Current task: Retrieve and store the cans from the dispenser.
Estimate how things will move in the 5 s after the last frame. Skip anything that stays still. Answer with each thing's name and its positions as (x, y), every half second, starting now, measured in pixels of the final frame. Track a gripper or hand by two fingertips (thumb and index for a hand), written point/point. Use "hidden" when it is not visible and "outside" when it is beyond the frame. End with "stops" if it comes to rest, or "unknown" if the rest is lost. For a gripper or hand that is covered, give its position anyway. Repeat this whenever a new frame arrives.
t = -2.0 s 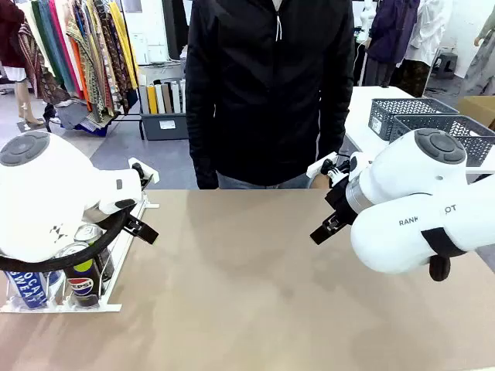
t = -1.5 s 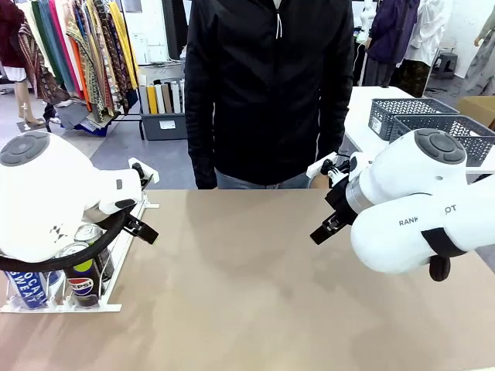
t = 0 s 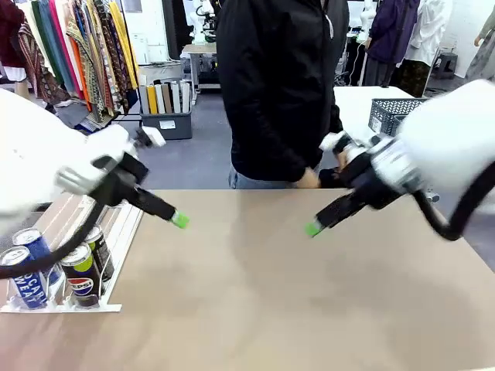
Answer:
gray plastic basket: (443, 141) (443, 141) (439, 146) (435, 151) (422, 182) (407, 219) (404, 228) stops
hand on the left: (319, 184)/(316, 196) (422, 139)/(425, 148) (410, 138)/(418, 147) (399, 137)/(410, 146) (376, 151)/(383, 169) (351, 170)/(351, 198) (342, 168)/(337, 200) (247, 185)/(244, 195) (220, 192)/(217, 202) (218, 195)/(214, 205) (221, 197)/(217, 206)
hand on the right: (340, 162)/(343, 172) (408, 118)/(419, 117) (400, 120)/(416, 118) (392, 121)/(412, 120) (393, 143)/(409, 148) (397, 169)/(405, 182) (395, 170)/(420, 177) (309, 185)/(316, 191) (300, 186)/(305, 195) (302, 187)/(306, 197) (306, 187)/(310, 197)
robot's left gripper: (185, 224)/(167, 213) (64, 138)/(78, 161) outside outside outside outside (17, 236)/outside (17, 237)/outside (50, 248)/(3, 244) (88, 258)/(46, 252) (97, 265)/(56, 261)
robot's right gripper: (327, 225)/(307, 232) (414, 179)/(433, 150) outside outside outside stops

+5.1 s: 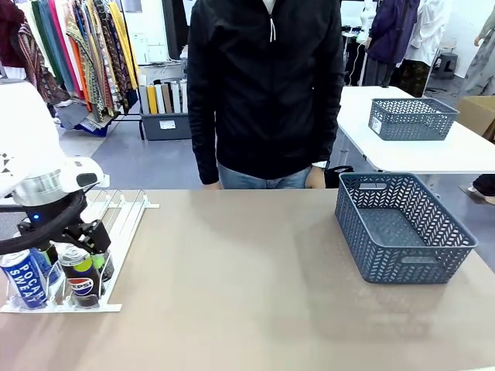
black Pepsi can: (80, 275) (80, 275) (80, 276) (78, 273) (41, 235) (17, 215) (68, 210) (158, 201) (231, 198) (240, 215) (249, 233)
black Pepsi can: (95, 254) (95, 254) (95, 254) (95, 254) (87, 266) (82, 274) stops
hand on the left: (222, 197)/(218, 206) (238, 198)/(234, 207) (249, 198)/(244, 208) (239, 200)/(234, 209) outside outside outside outside outside outside outside
hand on the right: (306, 187)/(311, 197) (323, 190)/(327, 199) (336, 191)/(342, 200) (324, 193)/(329, 202) (320, 192)/(325, 202) stops
robot's left gripper: (98, 265)/(57, 261) (99, 265)/(58, 261) (92, 265)/(64, 262) (91, 264)/(64, 262) (54, 230)/(19, 226) (15, 188)/outside (18, 193)/outside (152, 172)/(122, 168) (250, 198)/(226, 192) (263, 236)/(241, 226) (266, 239)/(244, 229)

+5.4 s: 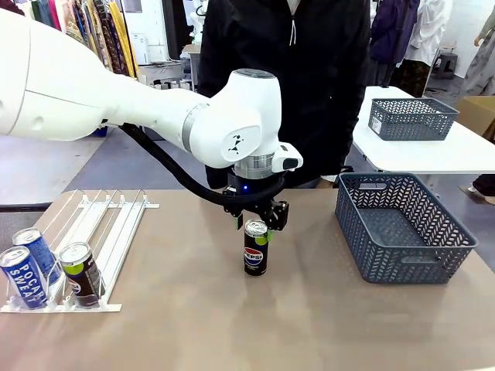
black Pepsi can: (256, 247) (256, 247) (256, 247) (264, 240) (273, 232) (349, 190) (388, 197) (395, 206) stops
hand on the left: outside outside (262, 172)/(258, 180) (272, 185)/(267, 194) (284, 200)/(279, 212) (347, 170)/(353, 170) (390, 183)/(409, 185) (352, 168)/(360, 178) (260, 174)/(256, 185) (205, 193)/(202, 203) (207, 192)/(203, 202)
hand on the right: (317, 192)/(322, 202) (316, 192)/(321, 201) (316, 191)/(320, 200) (317, 190)/(322, 199) (319, 188)/(323, 198) (323, 188)/(328, 197) (326, 188)/(331, 197) (324, 189)/(329, 198) (308, 190)/(313, 199) (290, 189)/(295, 198) (298, 189)/(302, 199)
robot's left gripper: (269, 239)/(242, 227) (273, 229)/(240, 215) (243, 154)/(202, 149) (25, 112)/outside outside outside outside outside (94, 227)/(58, 239) (84, 244)/(45, 250) (90, 245)/(50, 251)

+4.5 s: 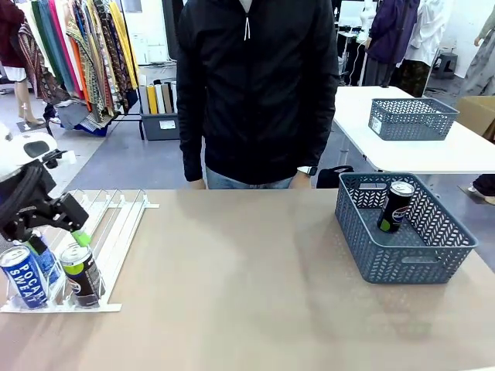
black Pepsi can: (82, 274) (82, 274) (82, 274) (82, 274) (82, 274) (80, 271) (73, 255) (49, 223) (65, 202) (142, 198) (210, 214)
hand on the left: (205, 193)/(202, 203) (207, 192)/(203, 202) (220, 196)/(216, 206) (254, 196)/(249, 207) (260, 193)/(256, 204) (251, 192)/(246, 202) outside outside (235, 200)/(230, 209) (236, 200)/(231, 209) outside
hand on the right: (290, 189)/(295, 198) (298, 189)/(302, 199) (317, 191)/(322, 200) (357, 190)/(362, 200) (360, 190)/(365, 201) (351, 190)/(356, 200) (327, 191)/(332, 201) stops
robot's left gripper: (84, 244)/(45, 250) (90, 245)/(50, 251) (96, 255)/(56, 259) (98, 265)/(58, 266) (97, 267)/(64, 267) (95, 266)/(68, 266) (85, 246)/(57, 246) (44, 195)/(10, 194) (47, 194)/(14, 194) (119, 187)/(88, 184) (231, 203)/(207, 198)

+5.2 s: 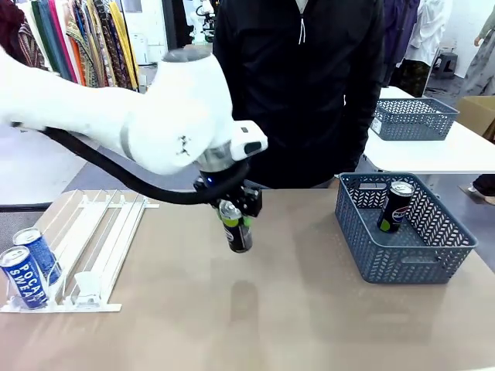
black Pepsi can: (235, 226) (242, 236) (249, 245) (251, 247) (251, 247) (267, 237) (340, 212) (377, 220) stops
hand on the left: outside outside outside outside (268, 179)/(265, 190) (279, 210)/(269, 229) (349, 189)/(346, 201) (351, 185)/(356, 192) (279, 165)/(279, 173) (246, 182)/(243, 190) (233, 193)/(228, 205)
hand on the right: (329, 191)/(333, 201) (328, 191)/(332, 201) (327, 191)/(331, 201) (325, 191)/(330, 201) (323, 190)/(328, 200) (323, 187)/(328, 197) (324, 186)/(329, 196) outside (318, 187)/(323, 197) (311, 188)/(316, 198) (319, 186)/(324, 197)
robot's left gripper: (245, 220)/(223, 213) (259, 245)/(239, 235) (260, 246)/(237, 236) (264, 231)/(232, 218) (232, 167)/(192, 164) (48, 137)/(32, 164) outside outside outside outside outside

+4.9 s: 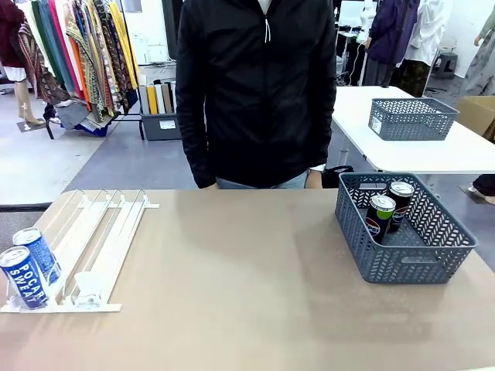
gray plastic basket: (405, 228) (405, 228) (407, 225) (422, 200) (445, 151) (440, 143) (445, 141) stops
black Pepsi can: (395, 206) (395, 206) (397, 203) (407, 181) (424, 142) (418, 138) (426, 137) stops
black Pepsi can: (377, 220) (377, 220) (381, 217) (404, 194) (448, 151) (443, 143) (451, 141) stops
blue Pocari Sweat can: (38, 257) (38, 257) (38, 257) (38, 257) (38, 257) (38, 257) (38, 257) (38, 257) (37, 258) (33, 265) (28, 272)
hand on the left: (219, 195)/(214, 205) (292, 184)/(285, 204) (352, 176)/(346, 202) (375, 171)/(379, 186) (433, 141)/(441, 148) (438, 137)/(447, 143) (420, 144)/(429, 151) (303, 173)/(305, 182) (221, 191)/(217, 201) (276, 164)/(274, 173) (331, 137)/(332, 146)
hand on the right: (306, 188)/(310, 198) (372, 181)/(381, 194) (423, 175)/(435, 187) (416, 162)/(426, 162) (409, 121)/(418, 124) (400, 119)/(410, 120) (400, 121)/(410, 118) (347, 158)/(354, 162) (307, 182)/(313, 191) (320, 153)/(327, 158) (333, 124)/(340, 125)
robot's left gripper: outside (11, 235)/outside (28, 245)/outside (40, 261)/(0, 261) (45, 270)/(6, 269) (45, 271)/(6, 269) (45, 269)/(6, 266) (36, 272)/(12, 271) (35, 272)/(9, 271) outside outside

